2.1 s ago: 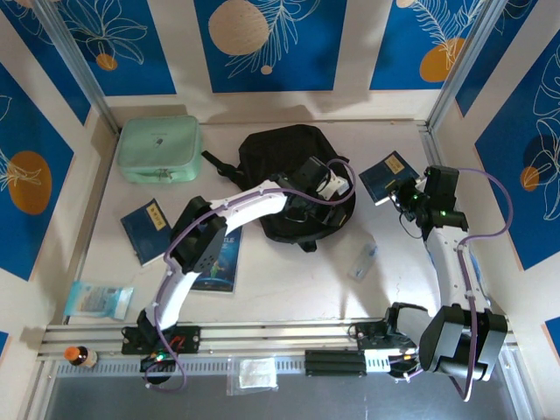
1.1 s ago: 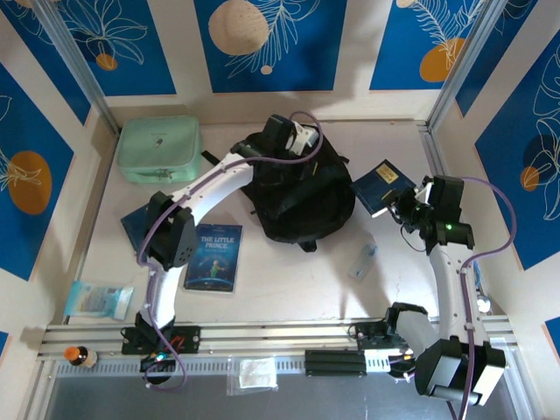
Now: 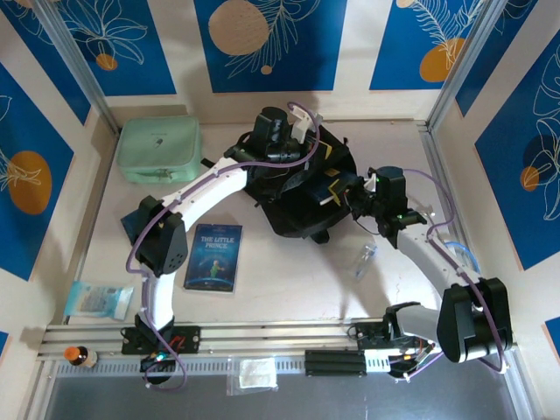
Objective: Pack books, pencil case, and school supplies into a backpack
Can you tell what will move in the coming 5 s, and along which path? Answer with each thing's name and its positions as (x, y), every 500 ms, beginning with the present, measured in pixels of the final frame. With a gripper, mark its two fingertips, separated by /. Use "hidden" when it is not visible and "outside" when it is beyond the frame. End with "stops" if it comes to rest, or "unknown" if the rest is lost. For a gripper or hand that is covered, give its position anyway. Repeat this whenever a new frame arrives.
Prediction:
black backpack: (297, 180) (293, 180) (283, 175) (288, 178) (287, 176) stops
navy book with yellow label: (328, 184) (310, 178) (293, 173) (297, 179) hidden hidden hidden hidden hidden hidden hidden
blue The Little Prince book: (213, 258) (213, 258) (213, 258) (213, 258) (213, 258) (213, 258) (213, 258) (213, 258) (215, 257) (220, 251) (223, 247)
left gripper: (330, 150)/(326, 155) (328, 150)/(325, 155) (323, 149)/(319, 153) (325, 154)/(321, 158) (318, 162)/(313, 168) (311, 170)/(304, 177) (295, 176)/(286, 186) (241, 179)/(228, 192) (198, 183)/(182, 201) (202, 199)/(182, 219) (206, 220)/(185, 240)
right gripper: (331, 187)/(333, 192) (315, 183)/(318, 188) (303, 176)/(306, 182) (309, 181)/(317, 198) (318, 180)/(327, 195) (327, 178)/(338, 193) (323, 183)/(335, 196) (267, 217)/(278, 222) (223, 242)/(234, 241) (229, 230)/(239, 232) (233, 224)/(242, 227)

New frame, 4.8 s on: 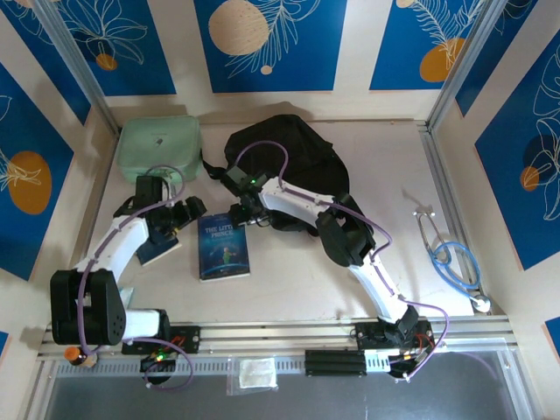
blue The Little Prince book: (223, 247) (223, 247) (223, 247) (231, 237) (227, 232) (224, 227) (244, 184) (264, 141) (271, 131) (294, 137) (330, 149)
left gripper: (204, 209)/(182, 230) (209, 236)/(189, 255) (213, 240)/(193, 255) (218, 228)/(202, 242) (216, 224)/(205, 235) (213, 220)/(208, 227) (231, 182)/(227, 189) (249, 144)/(246, 151) (258, 135)/(255, 142) (276, 151)/(270, 154) (301, 178)/(289, 177)
right gripper: (233, 222)/(242, 226) (234, 226)/(242, 229) (235, 228)/(243, 231) (240, 220)/(248, 226) (238, 219)/(247, 224) (236, 218)/(246, 223) (264, 191)/(272, 206) (293, 165)/(298, 188) (293, 152)/(296, 172) (308, 154)/(311, 168) (338, 164)/(341, 173)

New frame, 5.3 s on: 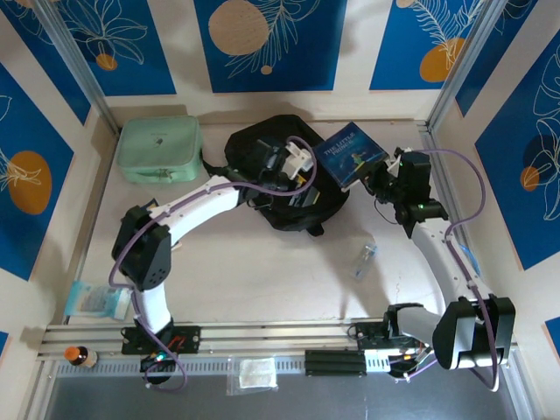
blue The Little Prince book: (351, 156) (368, 168) (379, 177) (381, 182) (384, 184) (379, 189) (356, 194) (345, 188) (343, 179) (343, 179) (327, 191)
left gripper: (317, 195)/(300, 190) (327, 203)/(311, 201) (335, 206)/(321, 207) (339, 202)/(330, 205) (339, 197)/(334, 201) (336, 188)/(332, 191) (331, 175)/(327, 179) (315, 186)/(306, 189) (301, 196)/(289, 199) (299, 184)/(294, 188) (297, 172)/(293, 175)
right gripper: (356, 171)/(359, 176) (371, 179)/(374, 185) (380, 187)/(382, 192) (381, 191)/(383, 197) (384, 194)/(387, 199) (380, 198)/(382, 203) (360, 200)/(363, 206) (351, 192)/(354, 197) (350, 182)/(353, 188) (350, 182)/(353, 188) (336, 195)/(339, 200)

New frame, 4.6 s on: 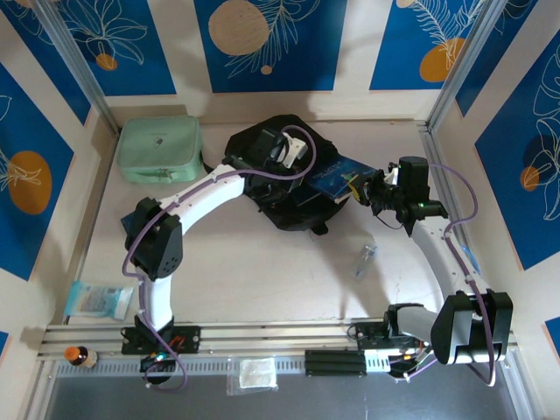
blue The Little Prince book: (343, 179) (323, 194) (308, 185) (297, 177) hidden hidden hidden hidden hidden hidden hidden
navy book with yellow label: (150, 232) (150, 232) (150, 232) (150, 232) (150, 232) (150, 232) (150, 232) (155, 231) (204, 233) (215, 236) (215, 236)
left gripper: (298, 182)/(295, 186) (297, 169)/(293, 172) (295, 166)/(291, 169) (292, 166)/(288, 169) (289, 176)/(278, 181) (267, 186)/(251, 193) (206, 201)/(186, 218) (195, 211)/(172, 231) (239, 214)/(213, 236) (231, 193)/(207, 218) (218, 214)/(191, 236)
right gripper: (350, 182)/(353, 188) (333, 198)/(335, 203) (319, 188)/(322, 193) (311, 179)/(315, 185) (326, 177)/(335, 189) (332, 176)/(345, 191) (316, 177)/(330, 192) (314, 178)/(328, 193) (310, 178)/(325, 192) (276, 181)/(292, 194) (246, 205)/(258, 212)

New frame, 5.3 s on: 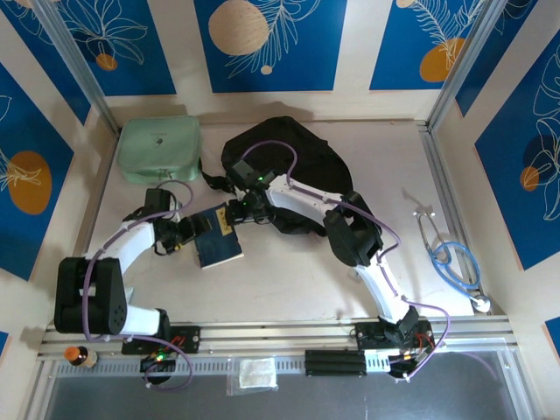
navy book with yellow label: (215, 236) (215, 236) (216, 236) (219, 233) (225, 226) (223, 227) (235, 200) (248, 170) (262, 152) (274, 151) (279, 149)
left gripper: (211, 226)/(182, 248) (209, 234)/(187, 250) (211, 233)/(190, 249) (212, 230)/(194, 246) (215, 221)/(202, 234) (212, 228)/(206, 235) (225, 203)/(220, 209) (239, 175)/(235, 181) (254, 158)/(251, 165) (267, 158)/(263, 164) (268, 158)/(262, 167)
right gripper: (227, 219)/(238, 222) (228, 224)/(240, 228) (230, 226)/(243, 229) (232, 225)/(244, 229) (236, 221)/(246, 226) (240, 222)/(251, 227) (259, 204)/(270, 215) (279, 184)/(290, 201) (291, 168)/(300, 190) (290, 162)/(296, 182) (296, 162)/(301, 172)

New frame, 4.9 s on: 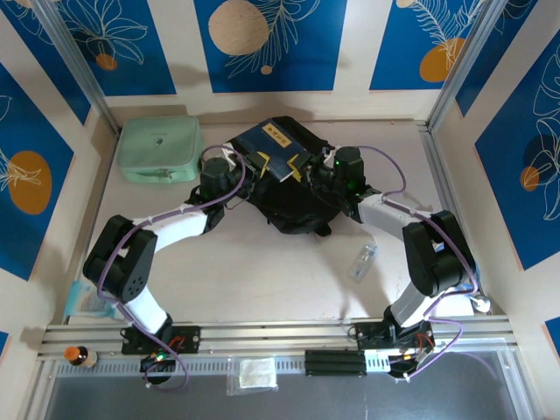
navy book with yellow label: (272, 150) (308, 145) (353, 156) (360, 163) (363, 163) (383, 168) (357, 178) (318, 189) (303, 183) (303, 184) hidden
left gripper: (266, 157)/(263, 163) (274, 163)/(258, 184) (311, 199)/(293, 200) (313, 222)/(301, 221) (310, 214)/(304, 216) (295, 179)/(291, 182) (293, 170)/(289, 173) (295, 169)/(291, 172) (294, 169)/(291, 172) (294, 169)/(291, 172) (311, 190)/(293, 188)
right gripper: (290, 163)/(295, 174) (321, 157)/(324, 164) (360, 166)/(363, 172) (366, 171)/(369, 176) (369, 172)/(371, 177) (385, 178)/(388, 183) (364, 185)/(367, 190) (333, 192)/(336, 197) (316, 181)/(319, 187) (321, 179)/(333, 200) (358, 171)/(369, 198)

